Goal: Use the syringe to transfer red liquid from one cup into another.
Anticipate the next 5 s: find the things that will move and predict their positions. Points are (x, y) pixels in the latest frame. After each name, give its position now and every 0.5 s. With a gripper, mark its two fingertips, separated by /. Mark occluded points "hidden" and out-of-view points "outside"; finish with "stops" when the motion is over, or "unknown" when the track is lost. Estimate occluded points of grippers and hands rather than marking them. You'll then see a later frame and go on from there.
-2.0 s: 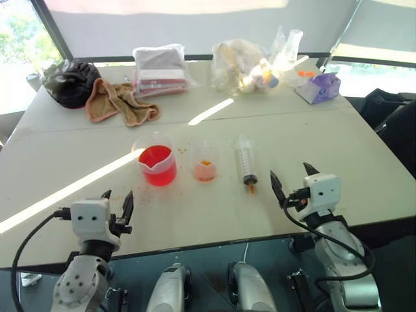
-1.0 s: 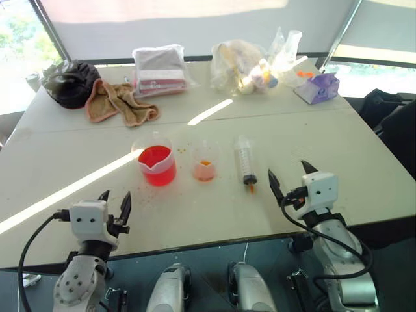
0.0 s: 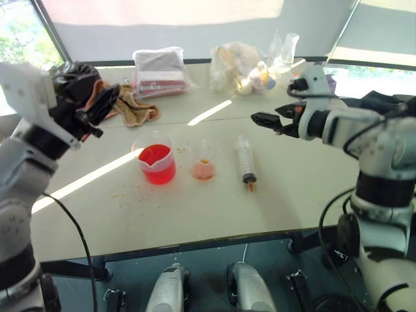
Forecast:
clear syringe with orange tip: (246, 162) (246, 162) (246, 160) (239, 135) (207, 34) (142, 68) (135, 111) (132, 117) (133, 120) (135, 122) (137, 123)
left gripper: (95, 74)/(119, 85) (137, 75)/(156, 89) (137, 85)/(155, 98) (134, 84)/(152, 97) (125, 58)/(144, 70) (95, 29)/(114, 35) (103, 62)/(121, 71) (111, 73)/(129, 81) (117, 84)/(127, 86) (121, 86)/(130, 88) (125, 88)/(134, 90)
right gripper: (251, 117)/(275, 110) (235, 142)/(252, 132) (233, 160)/(251, 151) (232, 142)/(244, 133) (196, 50)/(217, 42) (137, 93)/(158, 81) (133, 130)/(149, 118) (129, 135)/(145, 123) (131, 137)/(146, 125) (133, 140)/(148, 128) (136, 142)/(150, 131)

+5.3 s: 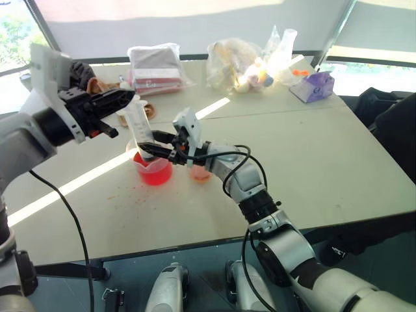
clear syringe with orange tip: (138, 124) (138, 123) (138, 122) (138, 121) (132, 116) (123, 110) (136, 97) (163, 88) (187, 83) (191, 87) (192, 92)
left gripper: (127, 89)/(136, 92) (126, 85)/(135, 88) (125, 83)/(135, 87) (125, 82)/(135, 85) (111, 76)/(122, 81) (94, 70)/(105, 77) (80, 61)/(93, 65) (114, 42)/(127, 44) (148, 30)/(161, 31) (171, 43)/(182, 45) (184, 52)/(195, 55)
right gripper: (137, 144)/(151, 133) (138, 144)/(152, 133) (138, 144)/(153, 133) (138, 143)/(153, 132) (134, 139)/(149, 127) (128, 135)/(143, 122) (138, 122)/(154, 109) (162, 113)/(179, 102) (182, 108)/(200, 98) (186, 111)/(203, 102) (186, 114)/(202, 105)

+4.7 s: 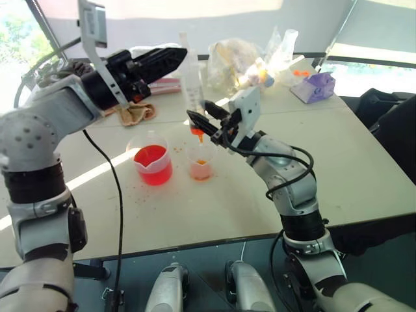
clear syringe with orange tip: (192, 88) (192, 95) (194, 96) (196, 104) (198, 109) (199, 107) (203, 87) (201, 92) (200, 111) stops
left gripper: (177, 48)/(187, 50) (188, 55)/(201, 58) (189, 57)/(206, 62) (190, 66)/(208, 72) (192, 74)/(209, 81) (192, 81)/(210, 89) (191, 92)/(213, 102) (186, 74)/(211, 84) (175, 50)/(195, 56) (177, 64)/(189, 68) (182, 69)/(193, 72)
right gripper: (187, 111)/(203, 101) (185, 116)/(202, 107) (187, 117)/(203, 108) (188, 122)/(204, 113) (189, 129)/(206, 119) (190, 128)/(207, 118) (194, 113)/(212, 103) (191, 116)/(210, 107) (192, 130)/(209, 123) stops

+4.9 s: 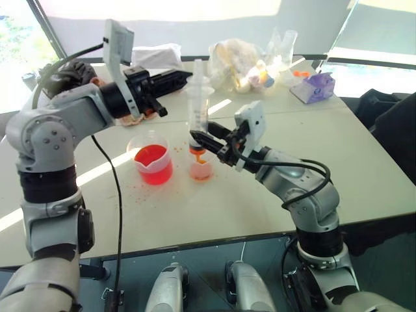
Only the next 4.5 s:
clear syringe with orange tip: (198, 111) (200, 113) (201, 115) (202, 120) (202, 123) (203, 120) (220, 75) (246, 128) (247, 153) (247, 155)
left gripper: (182, 71)/(193, 74) (180, 64)/(191, 66) (184, 73)/(194, 75) (185, 85)/(195, 88) (185, 92)/(195, 95) (183, 90)/(194, 92) (132, 92)/(142, 94) (148, 135)/(158, 139) (150, 145)/(160, 148) (150, 148)/(161, 150)
right gripper: (190, 131)/(207, 123) (191, 133)/(208, 124) (192, 135)/(210, 126) (194, 137)/(211, 128) (195, 138)/(212, 129) (196, 135)/(212, 126) (209, 91)/(229, 86) (240, 135)/(255, 125) (240, 153)/(255, 142) (246, 145)/(261, 139)

